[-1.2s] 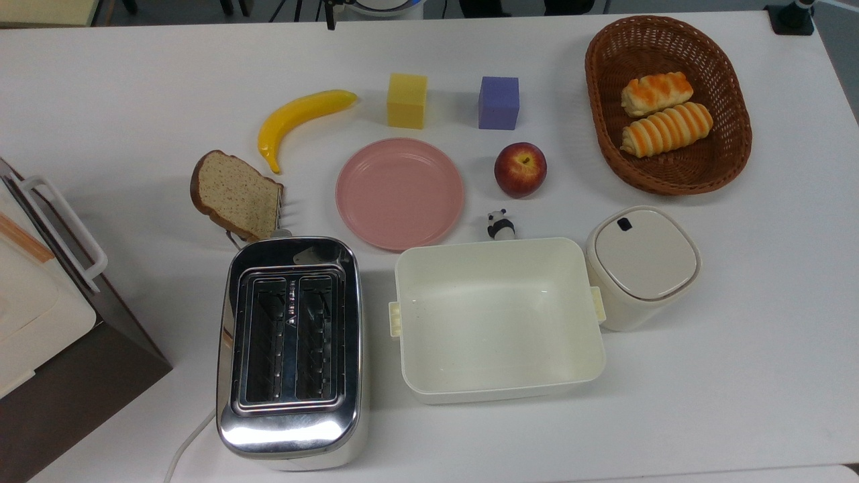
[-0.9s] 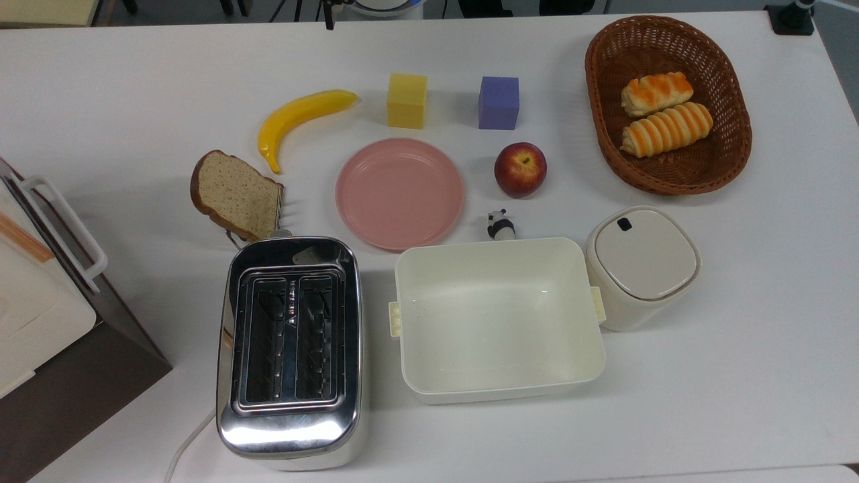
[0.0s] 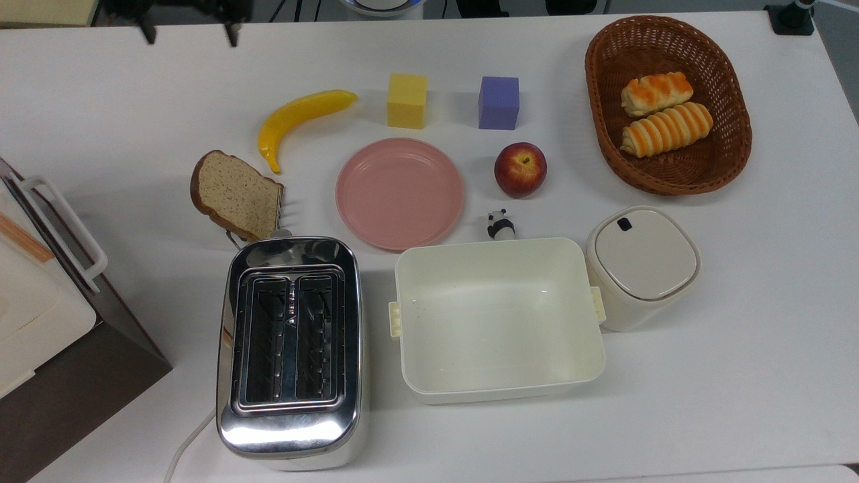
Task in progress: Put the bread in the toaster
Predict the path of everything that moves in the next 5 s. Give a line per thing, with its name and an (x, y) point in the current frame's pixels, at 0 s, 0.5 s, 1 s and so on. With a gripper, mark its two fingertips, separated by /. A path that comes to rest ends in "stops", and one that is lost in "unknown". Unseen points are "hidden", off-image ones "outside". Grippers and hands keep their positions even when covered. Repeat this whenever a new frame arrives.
slice of bread: (236, 196) (236, 196) (236, 196) (236, 196) (235, 200) (228, 203) (207, 187) (191, 164) (187, 179) (240, 232) (297, 278)
metal wire toast rack: (254, 217) (254, 217) (254, 217) (254, 217) (251, 218) (239, 221) (221, 226) stops
gripper: (151, 41)/(227, 44) (125, 117)/(196, 118) (149, 158)/(213, 158) (174, 170)/(221, 169) (186, 181)/(223, 180) (208, 186)/(217, 185) (206, 162)/(215, 162) (176, 126)/(187, 126) (158, 138)/(170, 138) (234, 193)/(248, 192) (296, 248)/(307, 247)

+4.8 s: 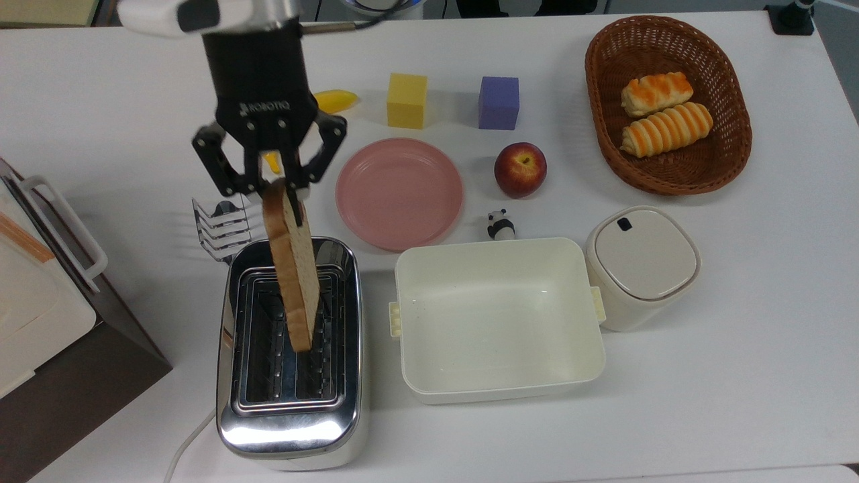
slice of bread: (291, 263) (304, 299) (307, 308) (314, 335) (319, 338) stops
gripper: (282, 223)/(293, 222) (301, 267)/(311, 266) (303, 272)/(312, 271) (298, 274)/(321, 273) (273, 269)/(336, 266) (270, 220)/(342, 217) (258, 199)/(335, 201) (252, 172)/(327, 175) (248, 163)/(322, 166) (255, 133)/(327, 139) (258, 39)/(332, 50)

